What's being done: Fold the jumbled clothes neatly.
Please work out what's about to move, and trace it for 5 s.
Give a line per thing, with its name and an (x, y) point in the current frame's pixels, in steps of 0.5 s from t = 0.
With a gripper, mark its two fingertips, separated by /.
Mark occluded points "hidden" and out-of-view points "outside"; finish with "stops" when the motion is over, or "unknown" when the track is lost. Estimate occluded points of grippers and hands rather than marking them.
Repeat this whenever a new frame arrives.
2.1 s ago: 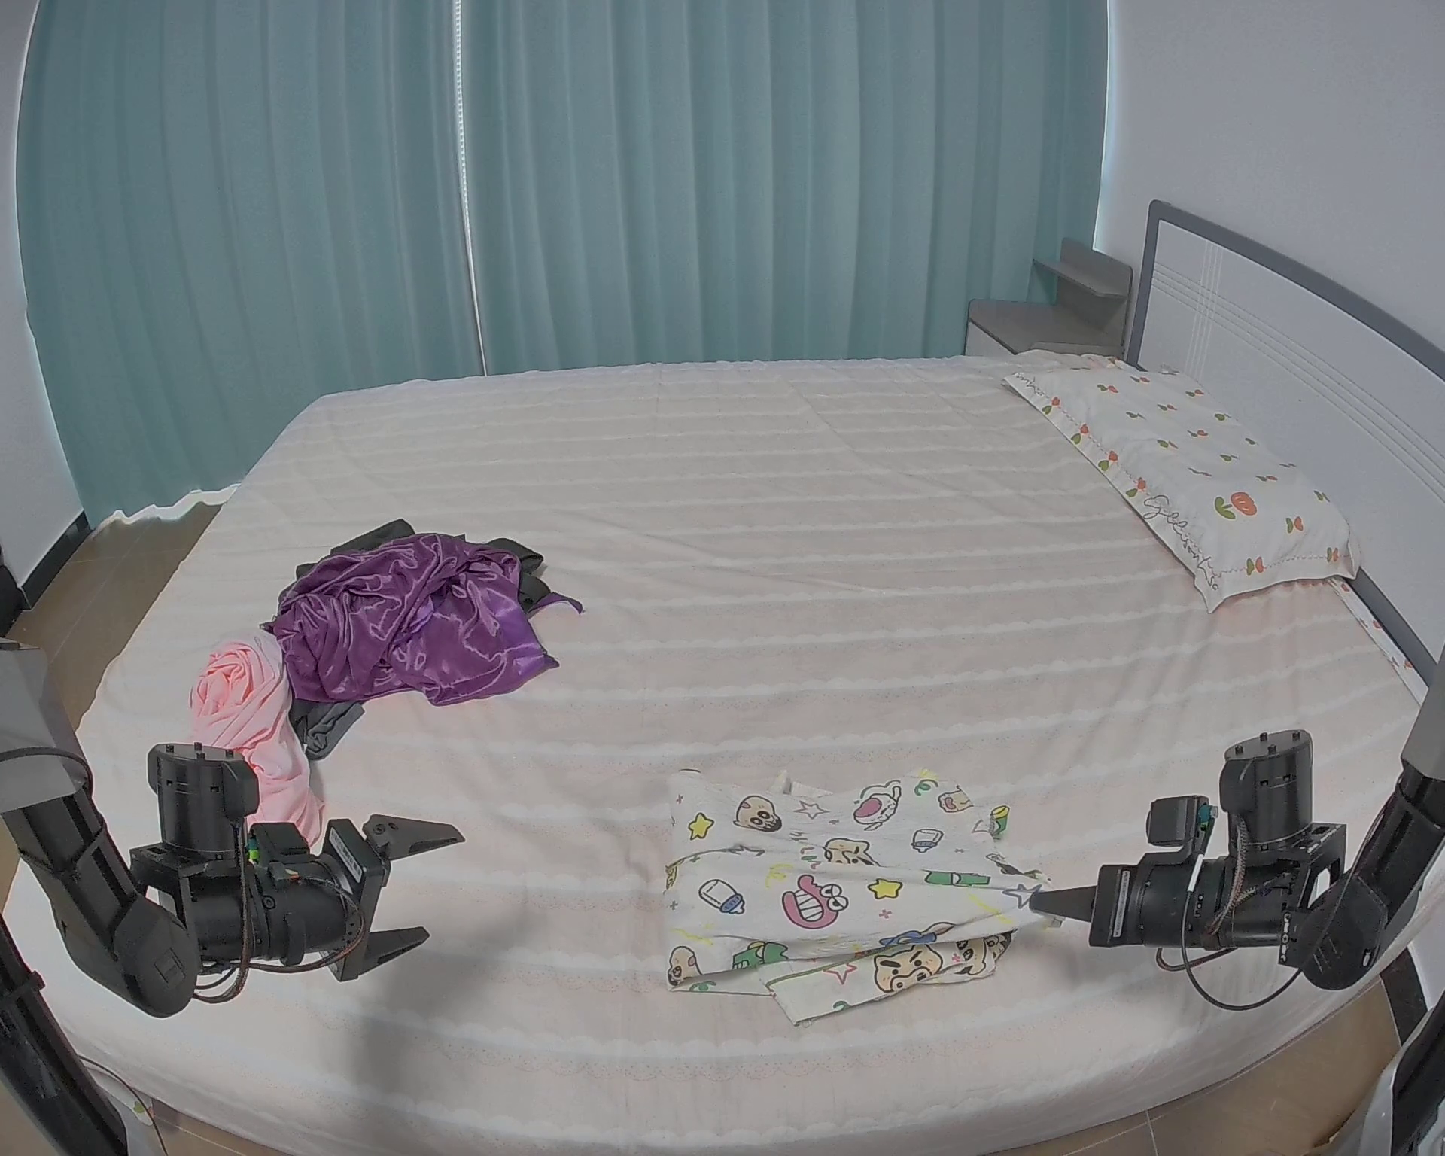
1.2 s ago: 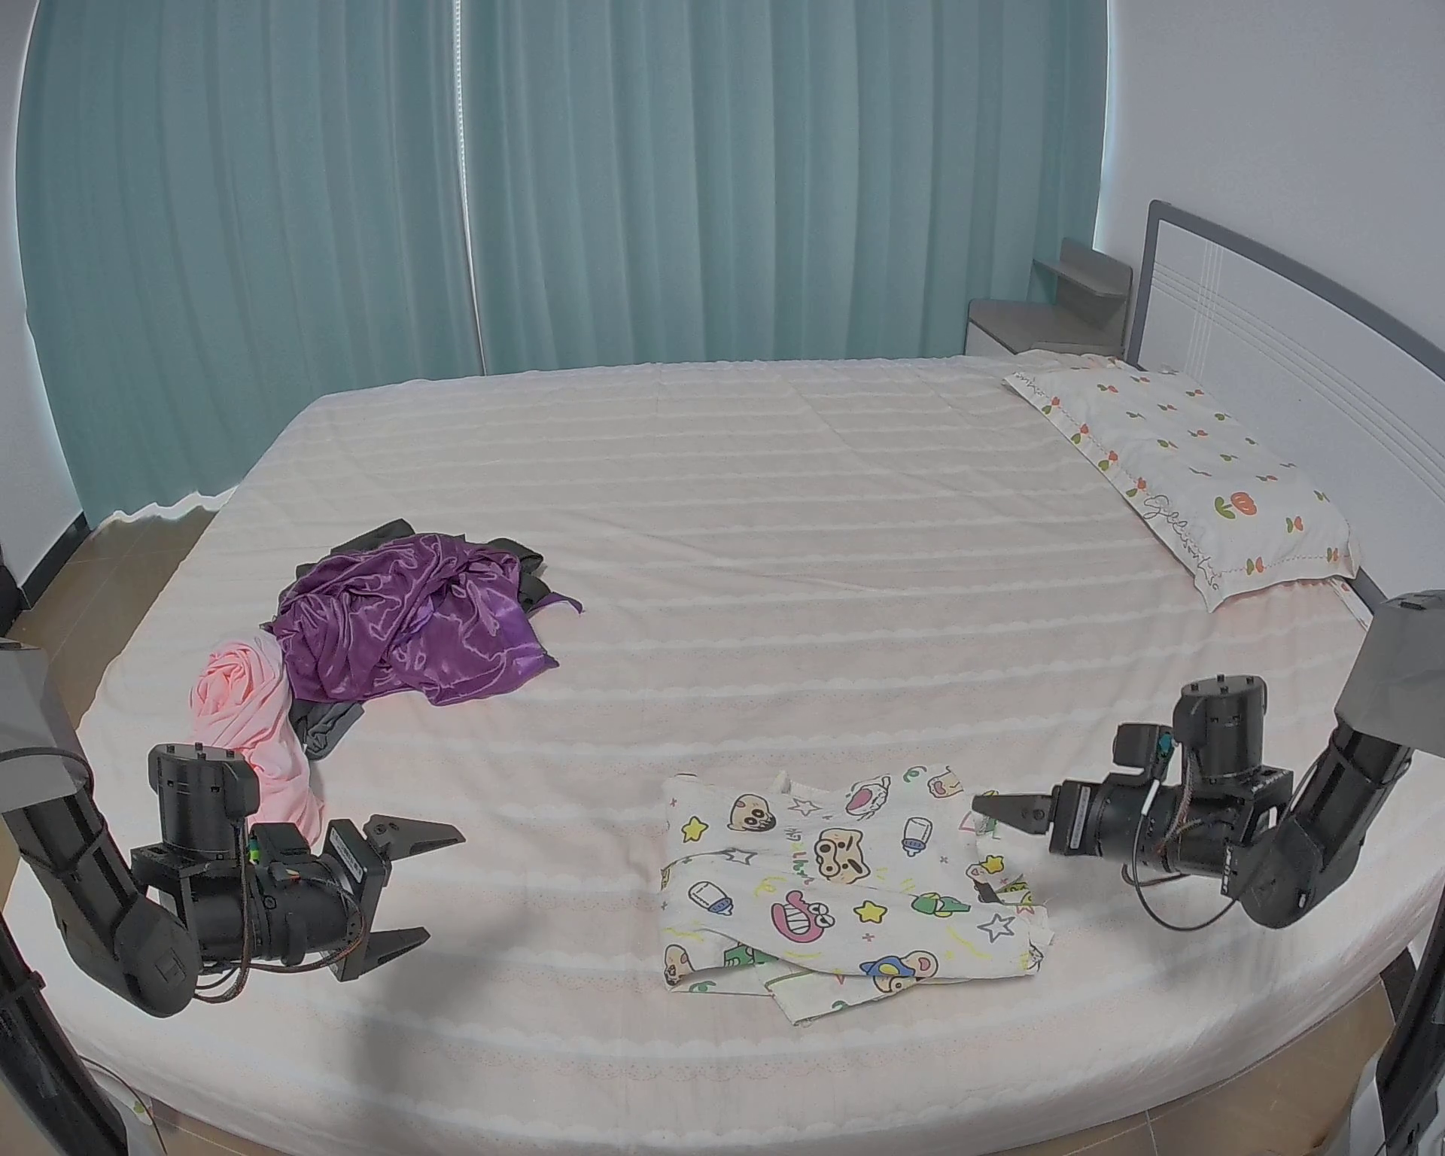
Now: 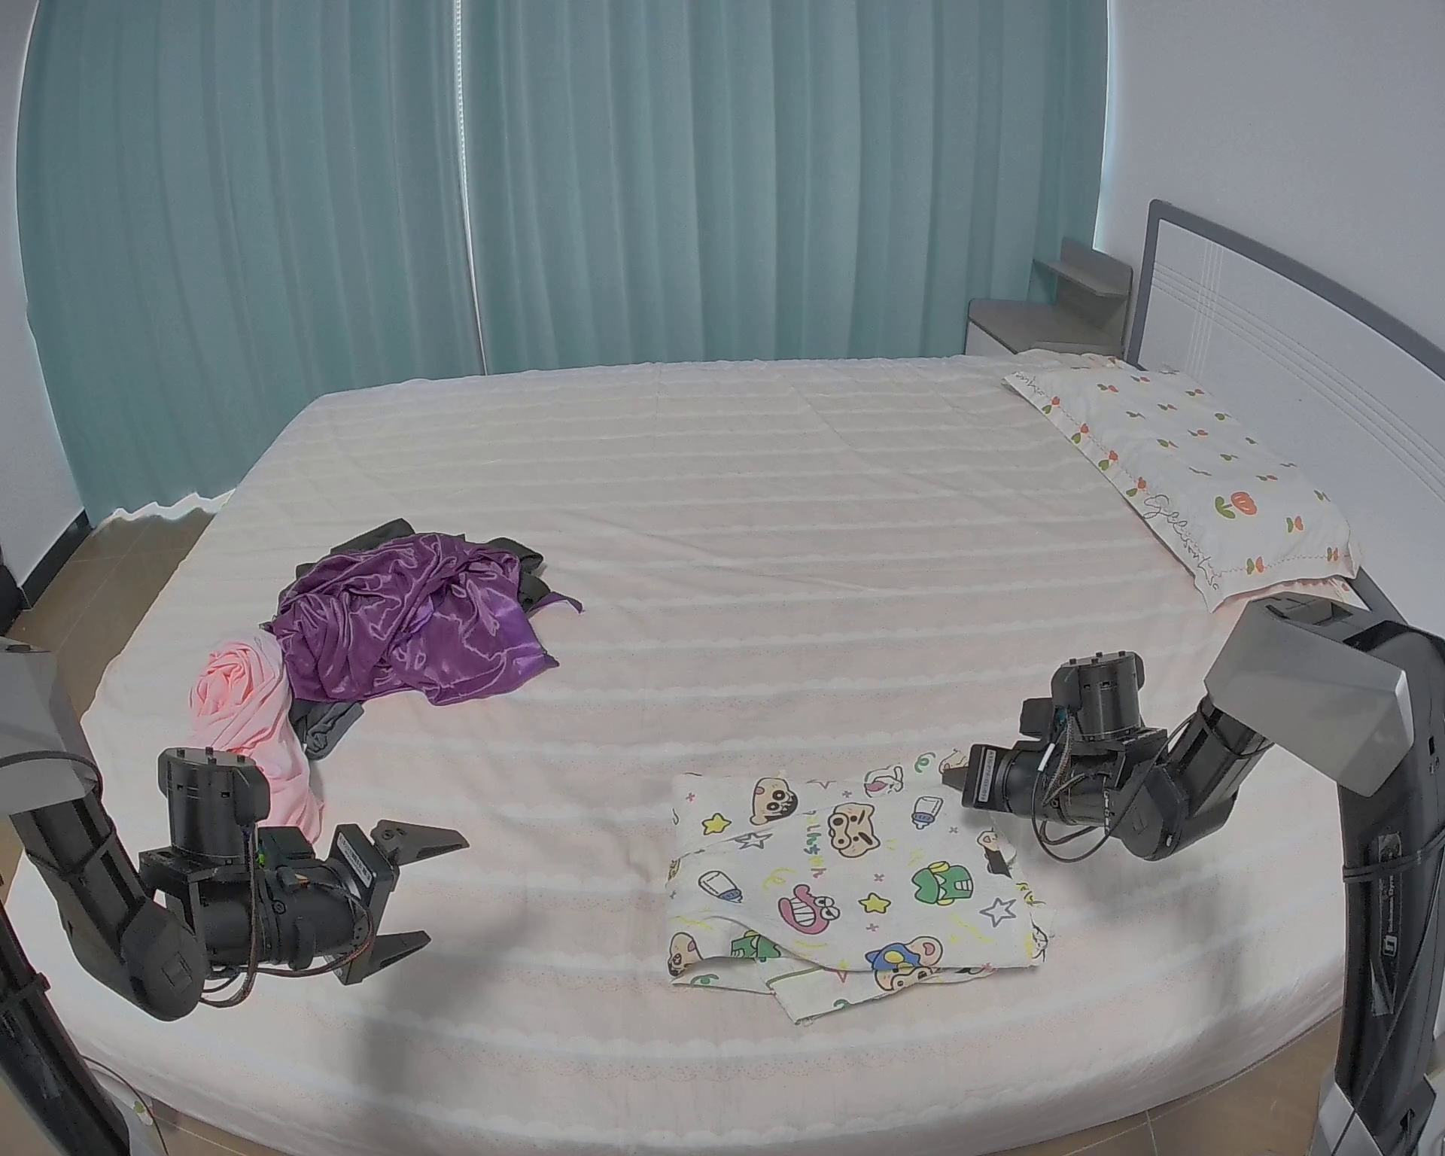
white cartoon-print garment: (849, 883) (847, 885) (847, 885) (846, 886) (844, 887) (844, 886) (840, 885) (833, 885) (820, 888) stops
robot's left gripper: (428, 935)/(464, 845) (436, 929)/(473, 840) (567, 841)/(631, 767) (656, 888)/(752, 858) (720, 887)/(735, 883) (720, 884)/(727, 881) (708, 874)/(715, 871) (687, 883)/(695, 880) (676, 888)/(684, 885) (667, 888)/(674, 884) (641, 899)/(694, 878)
robot's right gripper: (948, 772)/(951, 772) (935, 767)/(986, 780) (944, 824)/(1015, 844) (915, 830)/(989, 853) (933, 855)/(954, 861) (940, 851)/(945, 853) (939, 850)/(944, 852) (931, 848)/(936, 850) (920, 844)/(925, 845) (920, 846)/(926, 848) (912, 845)/(939, 853)

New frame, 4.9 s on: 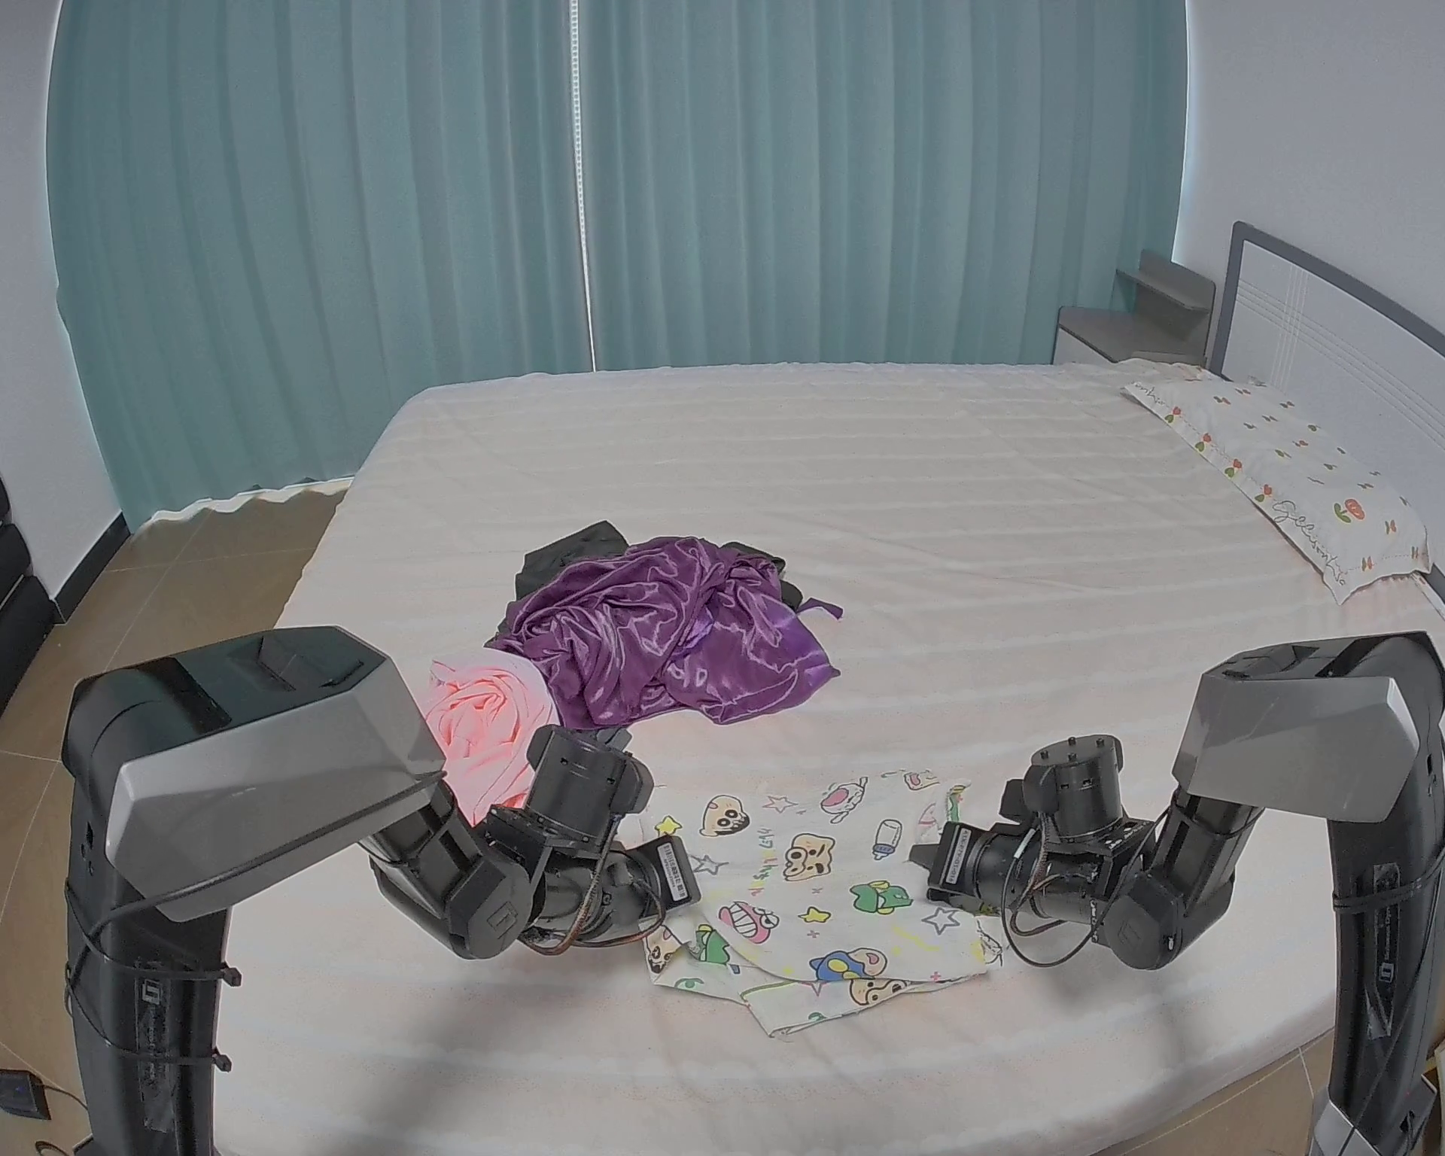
robot's left gripper: (655, 893)/(677, 885) (601, 928)/(698, 893) (566, 974)/(672, 959) (556, 973)/(660, 945) (526, 948)/(612, 895) (493, 955)/(559, 886) (491, 964)/(555, 897) (487, 963)/(551, 895) (400, 859)/(470, 796) (197, 814)/(286, 795) (18, 881)/(104, 895)
robot's right gripper: (922, 846)/(932, 849) (901, 872)/(982, 881) (928, 957)/(1012, 933) (957, 900)/(1039, 877) (889, 791)/(970, 802) (862, 711)/(945, 735) (792, 769)/(878, 789) (835, 793)/(917, 817) (941, 675)/(1024, 713) (1169, 709)/(1249, 724) (1356, 847)/(1433, 828)

